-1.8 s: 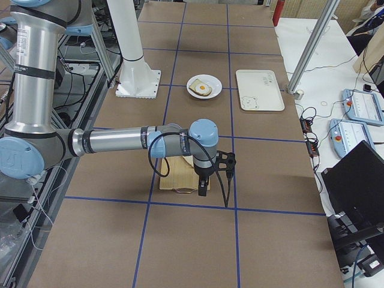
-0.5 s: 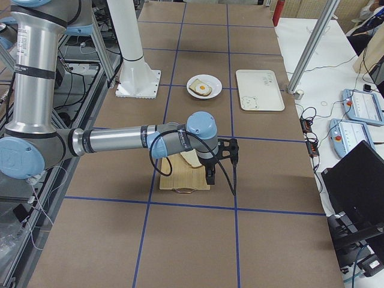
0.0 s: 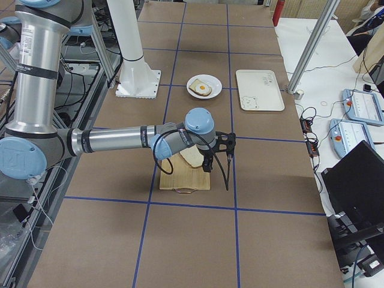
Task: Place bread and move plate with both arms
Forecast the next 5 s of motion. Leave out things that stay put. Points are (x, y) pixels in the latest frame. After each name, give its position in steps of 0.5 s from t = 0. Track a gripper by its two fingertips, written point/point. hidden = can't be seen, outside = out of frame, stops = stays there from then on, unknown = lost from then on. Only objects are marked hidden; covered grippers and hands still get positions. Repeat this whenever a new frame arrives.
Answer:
plain bread slice: (194, 157) (194, 157) (194, 157) (194, 157) (194, 157) (194, 157) (194, 157) (194, 156) (195, 152) (200, 138) (205, 118)
robot's right gripper: (213, 148)/(209, 167) (205, 147)/(199, 164) (201, 148)/(194, 162) (194, 153)/(188, 164) (192, 157)/(186, 167) (191, 158)/(186, 167) (190, 159)/(187, 166) (189, 161)/(188, 162) (190, 153)/(190, 154) (198, 137)/(197, 137) (209, 112)/(209, 112)

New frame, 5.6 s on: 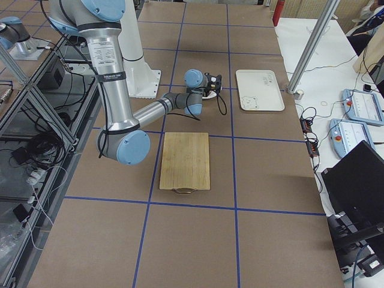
robot's left gripper: outside outside outside outside outside outside (223, 10)/(220, 11) (216, 29)/(215, 28) (207, 49)/(208, 47) (205, 64)/(205, 62) (204, 72)/(204, 70)
robot's right gripper: (210, 87)/(210, 88) (202, 84)/(202, 84) (199, 88)/(199, 88) (201, 88)/(201, 90) (212, 86)/(210, 98) (231, 104)/(230, 117) (242, 132)/(245, 146) (231, 169)/(235, 187) (207, 189)/(208, 210) (203, 192)/(203, 213) (204, 192)/(204, 213)

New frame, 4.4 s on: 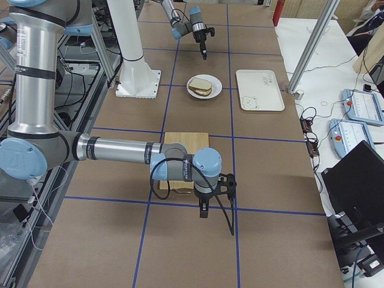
plain bread slice: (201, 85) (201, 85) (201, 85) (201, 85) (201, 85) (200, 84) (199, 83) (212, 79) (230, 76) (251, 79) (255, 81)
round white plate: (204, 86) (204, 86) (204, 86) (204, 86) (204, 86) (204, 86) (204, 85) (215, 81) (233, 78) (253, 79) (257, 82)
bread slice with fried egg: (200, 88) (200, 88) (200, 88) (200, 88) (200, 88) (200, 88) (199, 87) (212, 83) (230, 80) (251, 83) (255, 85)
robot's left gripper: (205, 61)/(206, 58) (204, 70)/(204, 68) (203, 74)/(204, 73) (201, 79)/(201, 78) (200, 81)/(200, 80) (200, 81)/(200, 80) (199, 79)/(200, 78) (204, 75)/(205, 75) (226, 71)/(226, 71) (244, 76)/(245, 75) (248, 79)/(249, 79)

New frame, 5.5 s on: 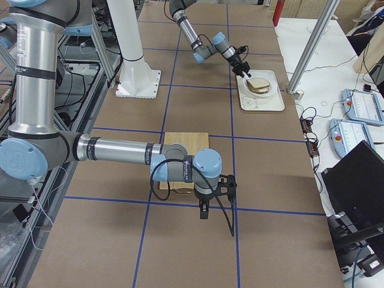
robot's left gripper: (247, 79)/(250, 78) (239, 73)/(246, 70) (232, 59)/(236, 59) (231, 32)/(231, 38) (232, 9)/(228, 16) outside/(220, 1) outside outside outside outside outside

